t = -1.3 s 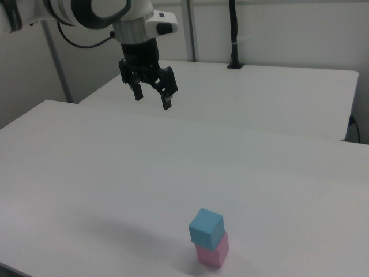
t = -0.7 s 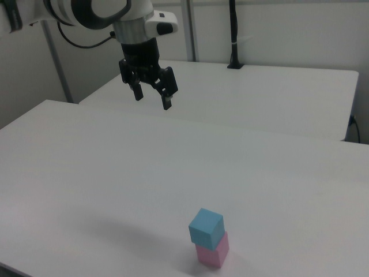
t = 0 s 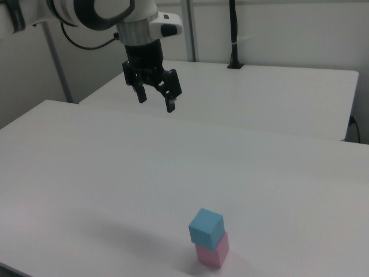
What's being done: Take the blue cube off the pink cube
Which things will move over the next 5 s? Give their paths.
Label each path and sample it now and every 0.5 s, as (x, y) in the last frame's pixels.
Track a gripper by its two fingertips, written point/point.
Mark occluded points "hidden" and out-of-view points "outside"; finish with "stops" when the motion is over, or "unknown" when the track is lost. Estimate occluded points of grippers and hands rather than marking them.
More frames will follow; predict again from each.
blue cube: (207, 229) (207, 229) (207, 229) (207, 229) (207, 229) (208, 228) (180, 216) (150, 204) (121, 192) (122, 196) (123, 200)
black robot gripper: (143, 101)/(171, 110) (159, 135)/(188, 145) (175, 169)/(205, 179) (191, 203)/(222, 213) (195, 211)/(222, 221) (198, 217)/(220, 227) (171, 207)/(191, 216) (142, 195)/(160, 203) (114, 184)/(130, 191) (114, 187)/(132, 194) (114, 190)/(134, 198)

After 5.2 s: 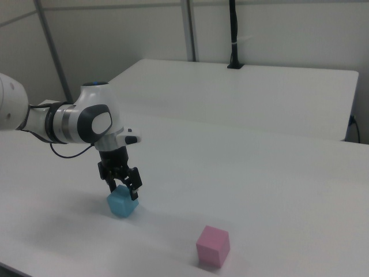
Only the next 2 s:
black robot gripper: (114, 191)/(134, 199) (126, 160)/(145, 167) (133, 127)/(151, 138) (139, 99)/(158, 112) (137, 101)/(164, 109)

